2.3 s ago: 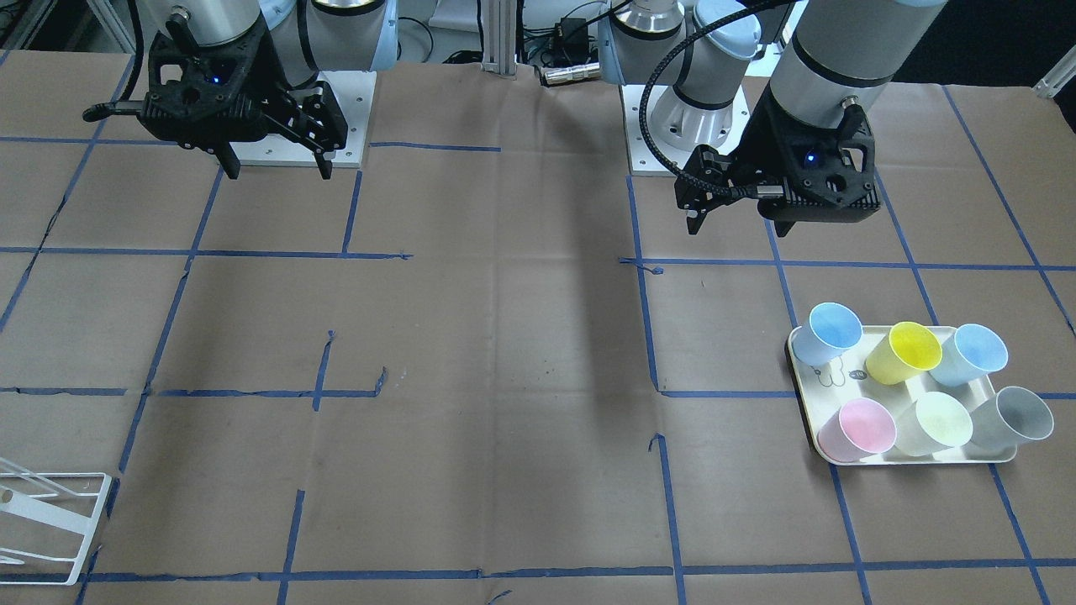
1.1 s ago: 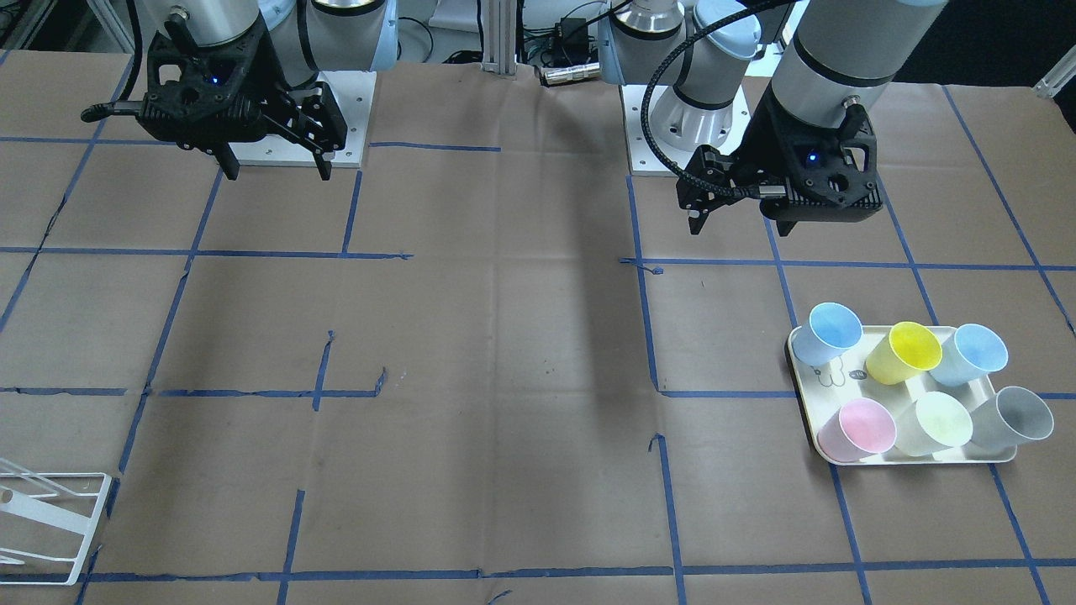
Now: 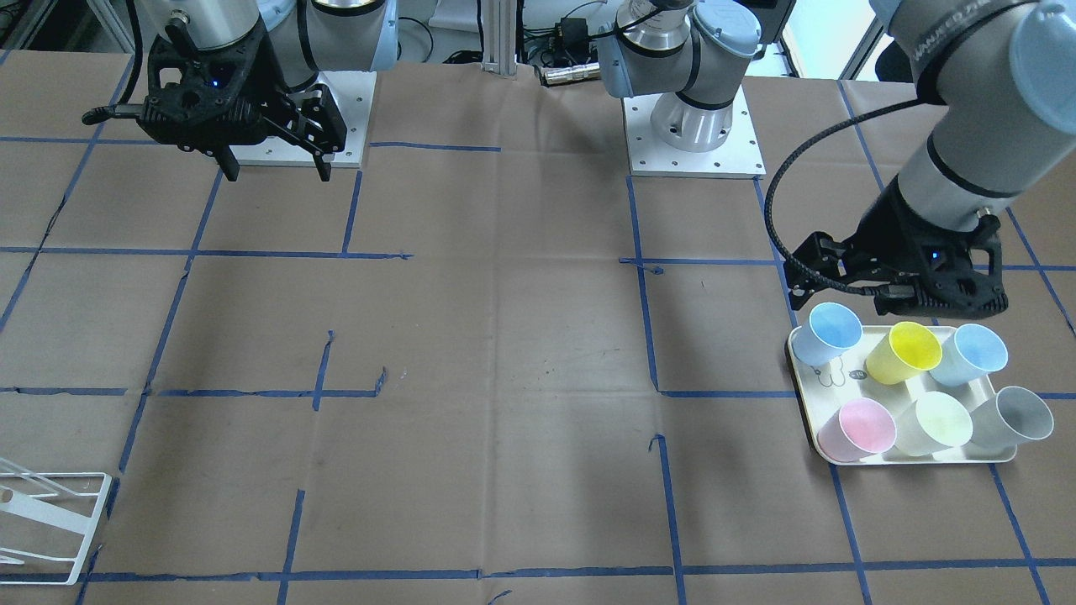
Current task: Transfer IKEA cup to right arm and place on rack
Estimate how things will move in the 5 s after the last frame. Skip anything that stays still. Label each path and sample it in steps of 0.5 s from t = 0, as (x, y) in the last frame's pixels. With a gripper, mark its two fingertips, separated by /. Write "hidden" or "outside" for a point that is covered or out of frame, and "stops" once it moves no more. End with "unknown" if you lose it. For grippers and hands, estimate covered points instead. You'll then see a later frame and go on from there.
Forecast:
pink cup: (857, 430) (857, 430) (857, 430) (857, 430) (857, 430) (857, 430) (857, 430) (862, 428) (882, 415) (902, 403) (884, 403)
robot's left gripper: (873, 308)/(796, 304) (918, 355)/(844, 353) (922, 371)/(852, 370) (899, 398)/(833, 396) (883, 418)/(821, 416) (865, 423)/(805, 422) (867, 426)/(809, 425) (856, 427)/(816, 426) (839, 426)/(837, 426) (871, 397)/(869, 397) (888, 378)/(886, 378)

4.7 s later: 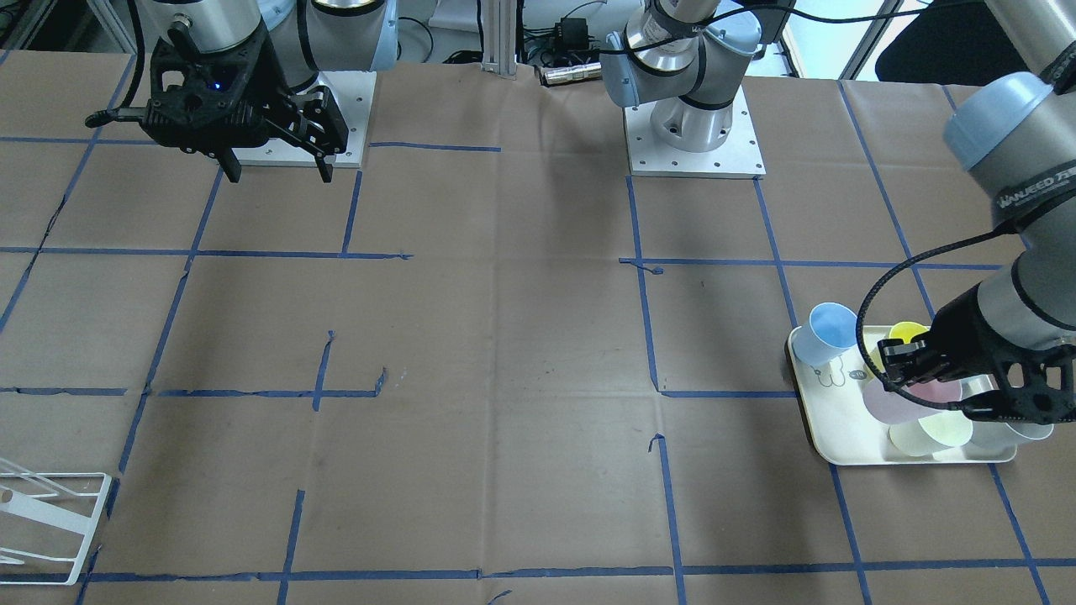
pink cup: (910, 398) (870, 406) (827, 423) (777, 460) (711, 421) (642, 372) (601, 355) (579, 360) (556, 364) (544, 363) (534, 361)
robot's left gripper: (886, 385)/(884, 385) (862, 378)/(860, 378) (808, 398)/(806, 397) (762, 433)/(760, 432) (697, 406)/(695, 405) (627, 345)/(625, 343) (593, 289)/(592, 286) (583, 306)/(582, 304) (556, 327)/(555, 324) (539, 338)/(538, 336) (529, 326)/(528, 324)
robot's right gripper: (326, 178)/(243, 178) (326, 178)/(243, 178) (326, 178)/(243, 178) (326, 178)/(243, 179) (330, 190)/(248, 192) (382, 235)/(309, 251) (415, 269)/(366, 285) (423, 269)/(396, 283) (422, 271)/(412, 290) (402, 269)/(405, 293) (400, 316)/(402, 330)

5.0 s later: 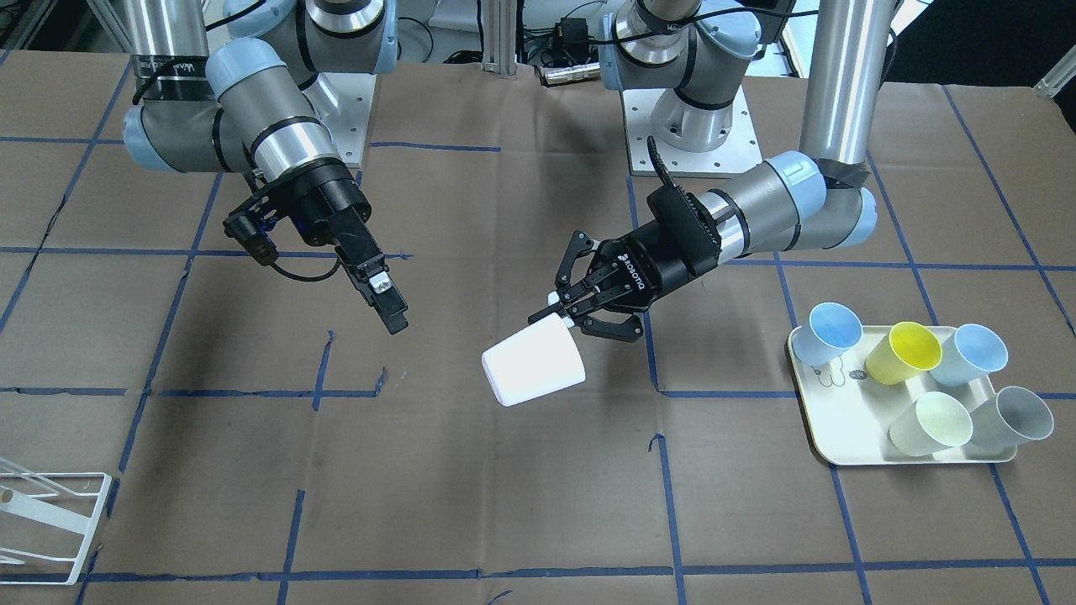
pink cup: (535, 361) (526, 358) (517, 355) (513, 353) (511, 351) (510, 351) (510, 350) (509, 349) (509, 347) (466, 362) (342, 387)
robot's left gripper: (531, 327)/(530, 325) (521, 320)/(520, 317) (512, 319)/(511, 317) (511, 317)/(509, 315) (509, 316)/(508, 313) (508, 313)/(507, 311) (508, 313)/(507, 310) (514, 321)/(509, 312) (563, 354)/(520, 284) (632, 374)/(579, 299) (708, 392)/(651, 323)
robot's right gripper: (399, 314)/(402, 328) (439, 314)/(435, 327) (470, 320)/(468, 333) (484, 350)/(482, 359) (489, 355)/(487, 363) (504, 361)/(499, 367) (507, 367)/(503, 371) (506, 367)/(503, 372) (506, 366)/(503, 371) (472, 376)/(464, 387) (345, 401)/(322, 419)

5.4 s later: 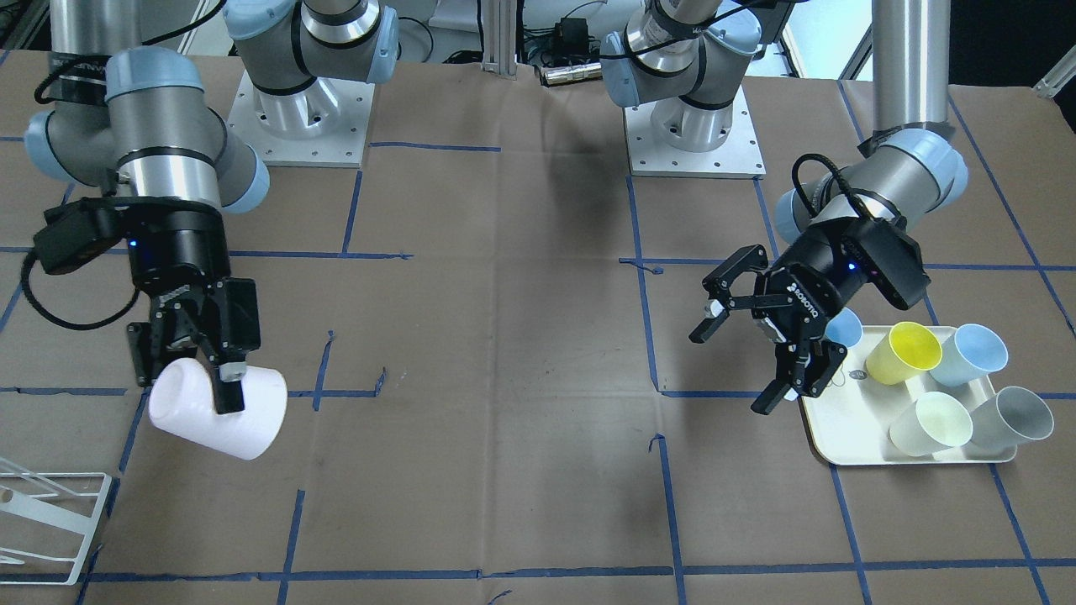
pink cup: (217, 408) hidden hidden hidden hidden hidden hidden hidden hidden (0, 553) (0, 553)
robot's left gripper: (760, 413)/(703, 349) (808, 457)/(749, 419) (772, 435)/(703, 424) (784, 351)/(713, 353) (796, 261)/(721, 269) (789, 245)/(710, 252) (783, 254)/(706, 260) (783, 256)/(706, 261) (784, 254)/(707, 259) (785, 253)/(708, 259) (835, 254)/(761, 255)
robot's right gripper: (219, 414)/(174, 429) (85, 415)/(21, 420) outside outside outside outside outside outside outside outside outside

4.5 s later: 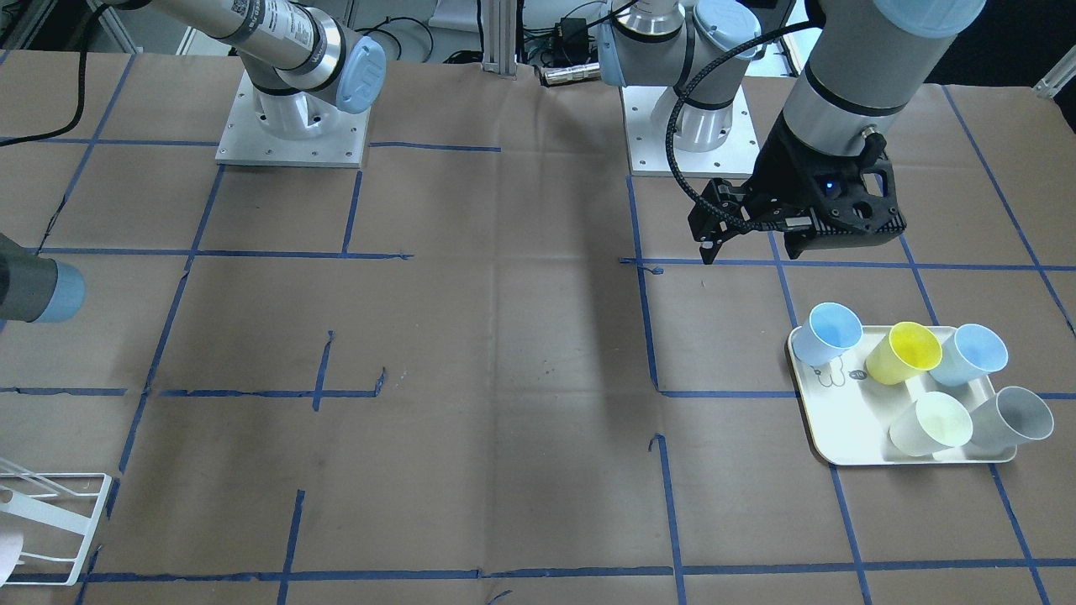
light blue cup: (827, 334) (827, 334) (827, 334) (827, 334) (827, 334) (827, 334) (827, 334) (827, 334) (848, 333) (880, 331) (913, 328)
robot's left gripper: (786, 254)/(709, 259) (840, 253)/(766, 254) (905, 248)/(836, 245) (910, 269)/(844, 266) (869, 305)/(808, 302) (847, 318)/(791, 315) (840, 330)/(786, 327) (836, 334)/(784, 333) (814, 336)/(797, 335) (821, 330)/(820, 330) (881, 318)/(879, 318)
robot's right gripper: outside outside outside (45, 440)/outside (254, 363)/(157, 444) (393, 295)/(343, 380) (391, 272)/(364, 355) (384, 264)/(367, 346) (379, 249)/(377, 330) (374, 254)/(382, 325) (368, 267)/(383, 325)

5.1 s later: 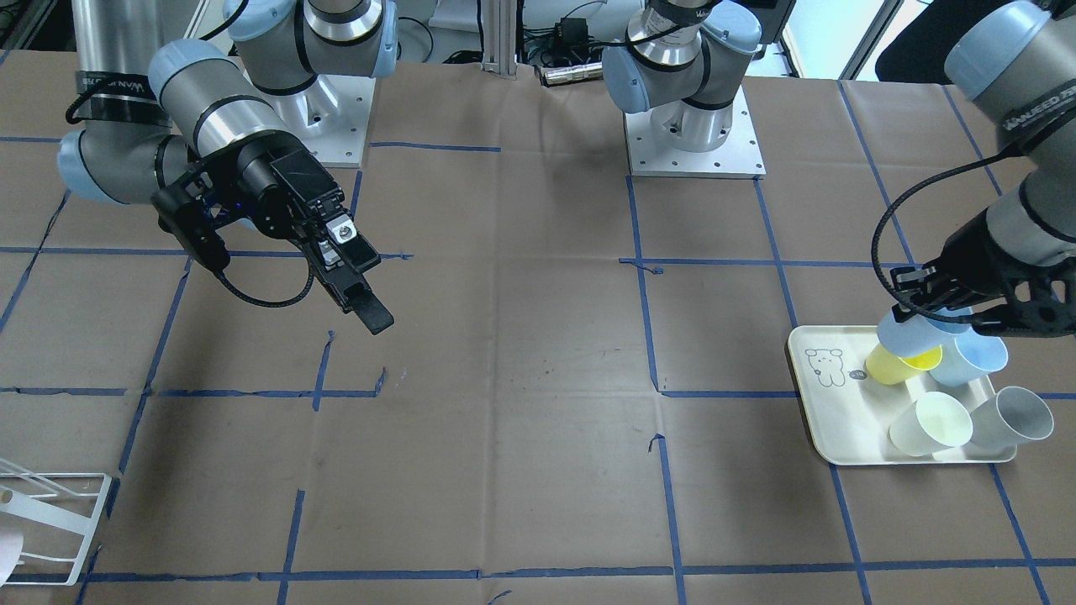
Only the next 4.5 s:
light blue cup: (920, 328) (949, 351) (890, 417) (815, 471) (733, 432) (652, 394) (590, 373) (570, 387) (550, 394) (533, 385)
robot's left gripper: (898, 317)/(896, 316) (923, 346)/(920, 345) (866, 411)/(863, 410) (793, 447)/(790, 446) (710, 427)/(707, 425) (626, 359)/(625, 357) (562, 331)/(561, 329) (552, 355)/(551, 353) (534, 360)/(532, 358) (519, 351)/(517, 349)
robot's right gripper: (367, 269)/(384, 324) (351, 285)/(370, 335) (339, 298)/(359, 344) (341, 301)/(360, 345) (350, 303)/(367, 345) (358, 313)/(372, 349) (363, 326)/(371, 357) (405, 322)/(405, 353) (455, 340)/(449, 364) (485, 355)/(474, 376)

